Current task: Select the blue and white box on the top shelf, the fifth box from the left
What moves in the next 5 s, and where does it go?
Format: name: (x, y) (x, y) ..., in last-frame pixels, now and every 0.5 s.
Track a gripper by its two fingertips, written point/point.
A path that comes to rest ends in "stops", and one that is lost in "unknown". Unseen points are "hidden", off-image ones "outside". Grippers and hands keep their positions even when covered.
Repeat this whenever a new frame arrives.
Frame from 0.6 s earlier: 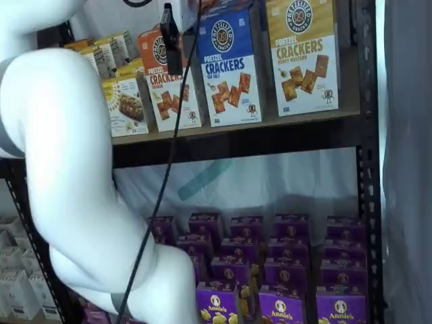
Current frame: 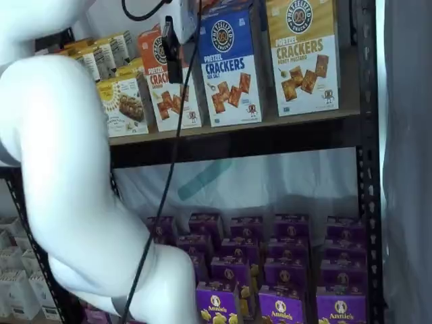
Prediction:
black two-finger gripper: (175, 83)/(184, 74) (170, 69)/(179, 61) (165, 54)/(174, 49) (168, 41)/(178, 37) (177, 32)/(187, 29) (188, 30)/(197, 27) (195, 33)/(205, 29) (201, 38)/(210, 32) (207, 42)/(216, 35) (208, 46)/(216, 38) (207, 47)/(215, 40)

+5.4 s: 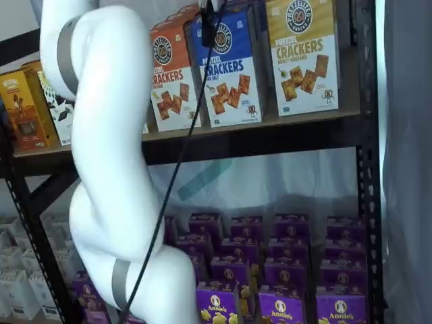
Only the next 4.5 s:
blue and white pretzel cracker box: (229, 67) (230, 67) (230, 67) (231, 67) (230, 67) (224, 67) (218, 66) (212, 67) (207, 77) (207, 90)
black two-finger gripper: (208, 47)/(215, 40) (209, 46)/(215, 41) (210, 44)/(215, 40) (211, 44)/(216, 41) (210, 44)/(215, 41) (203, 43)/(209, 40) (196, 43)/(203, 39) (189, 43)/(196, 39) (183, 51)/(190, 47) (182, 65)/(189, 59)

